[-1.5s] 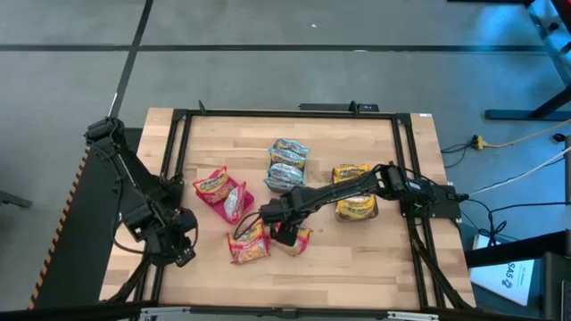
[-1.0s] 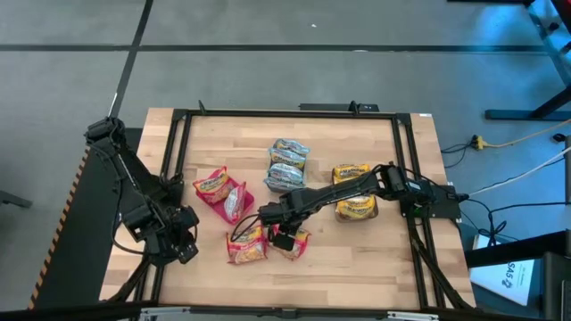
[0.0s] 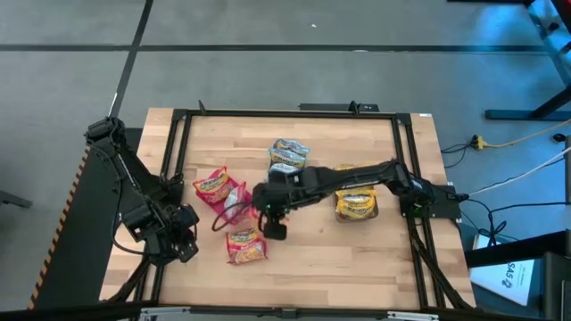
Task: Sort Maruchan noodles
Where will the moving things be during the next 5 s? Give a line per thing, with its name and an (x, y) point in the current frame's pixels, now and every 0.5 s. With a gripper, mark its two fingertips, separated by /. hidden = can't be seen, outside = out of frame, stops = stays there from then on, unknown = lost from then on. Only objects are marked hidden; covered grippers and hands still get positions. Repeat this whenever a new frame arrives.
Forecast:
pink Maruchan noodle packet: (267, 214) (250, 202) (233, 191) (216, 179) (225, 188) stops
robot's left gripper: (193, 235)/(196, 240) (197, 232)/(200, 237) (197, 232)/(200, 237) (197, 232)/(200, 237) (197, 232)/(200, 237) (199, 230)/(201, 235) (199, 230)/(202, 234) (193, 229)/(196, 234) (179, 233)/(182, 238) stops
robot's right gripper: (265, 211)/(265, 211) (234, 174)/(234, 174) (219, 180)/(219, 180) (213, 173)/(213, 173) (225, 186)/(225, 186) (225, 192)/(225, 189) (233, 218)/(231, 214) (241, 231)/(239, 224) (246, 224)/(244, 218) (245, 222)/(244, 216) (252, 216)/(250, 210)

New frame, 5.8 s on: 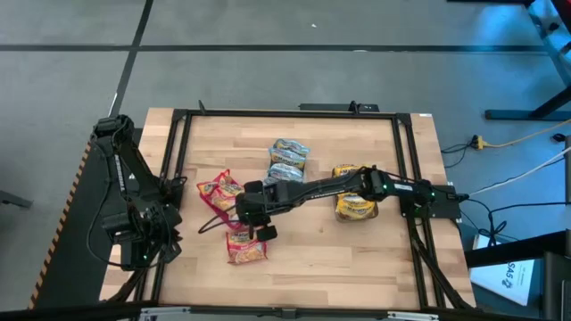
pink Maruchan noodle packet: (224, 193) (224, 193) (242, 187) (245, 187) (242, 189) stops
pink plastic basket: (228, 203) (228, 203) (243, 197) (244, 197) (242, 199) stops
pink Maruchan noodle packet: (216, 186) (216, 186) (242, 177) (246, 177) (243, 180) stops
robot's right gripper: (251, 218)/(250, 212) (250, 220)/(249, 214) (249, 218)/(249, 218) (243, 223)/(243, 220) (242, 226)/(242, 223) (241, 230)/(242, 221) (240, 227)/(241, 219) (251, 193)/(255, 187) (245, 195)/(250, 189) stops

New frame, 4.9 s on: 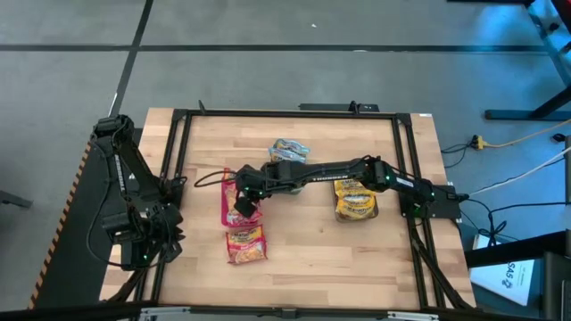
robot's right gripper: (246, 193)/(247, 192) (246, 190)/(246, 190) (242, 188)/(242, 188) (242, 188)/(242, 188) (243, 189)/(243, 189) (244, 187)/(244, 187) (242, 183)/(242, 183) (242, 186)/(242, 186) (240, 182)/(240, 182) stops

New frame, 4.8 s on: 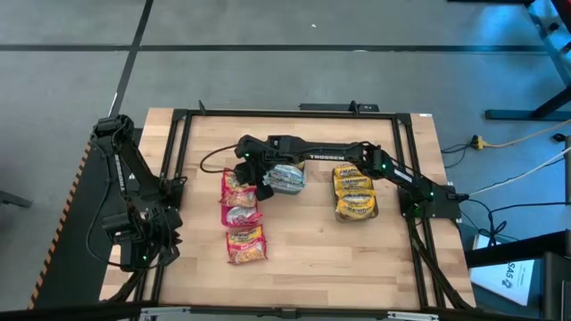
robot's right gripper: (240, 185)/(240, 184) (243, 185)/(239, 176) (240, 195)/(237, 185) (241, 204)/(240, 199) (243, 205)/(242, 202) (244, 206)/(244, 203) (235, 208)/(234, 204) (228, 204)/(228, 200) (230, 204)/(230, 201) (227, 212)/(227, 209) (250, 245)/(249, 243)

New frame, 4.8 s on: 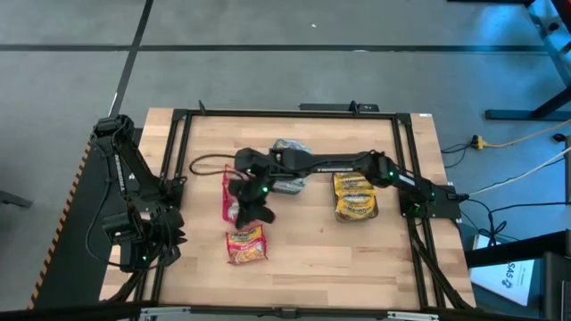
pink Maruchan noodle packet: (246, 245) (246, 245) (247, 257) (247, 268) (247, 275) (247, 277) (246, 281) (246, 284) (248, 281) (246, 284) (242, 289)
robot's right gripper: (235, 228)/(234, 225) (255, 262)/(254, 258) (248, 262)/(249, 252) (251, 268)/(252, 258) (239, 257)/(242, 249) (256, 257)/(259, 250) (258, 265)/(261, 258) (261, 268)/(262, 267) (255, 265)/(259, 255) (257, 270)/(264, 260) (252, 273)/(257, 265)

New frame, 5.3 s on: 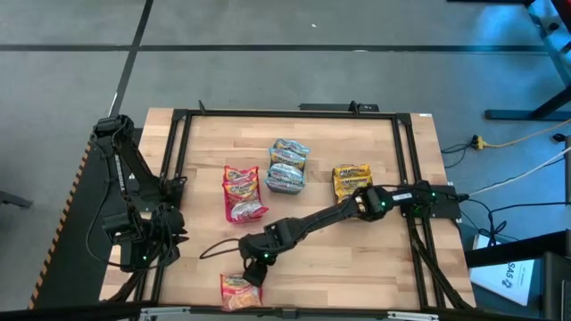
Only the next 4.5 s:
pink Maruchan noodle packet: (241, 192) (241, 192) (241, 192) (241, 192) (241, 192) (241, 192) (241, 191) (241, 190) (236, 173) (236, 174)
pink Maruchan noodle packet: (241, 292) (239, 293) (234, 283) (229, 243) (225, 207) (232, 196) (235, 196) (237, 197) (239, 189) (237, 191)
pink plastic basket: (243, 198) (243, 198) (243, 198) (243, 198) (243, 198) (243, 198) (243, 198) (243, 197) (239, 184) (240, 184)
pink Maruchan noodle packet: (241, 179) (241, 179) (241, 179) (241, 179) (241, 179) (241, 179) (241, 179) (241, 178) (239, 164) (240, 164)
pink and white noodle packet: (246, 210) (246, 210) (246, 210) (246, 210) (246, 210) (246, 210) (246, 210) (246, 210) (240, 196) (240, 196)
robot's right gripper: (254, 274)/(258, 267) (250, 270)/(250, 270) (235, 262)/(235, 262) (229, 235)/(229, 235) (226, 199)/(226, 199) (235, 185)/(235, 185) (239, 192)/(239, 192) (246, 198)/(246, 198) (252, 203)/(252, 203) (244, 203)/(246, 199)

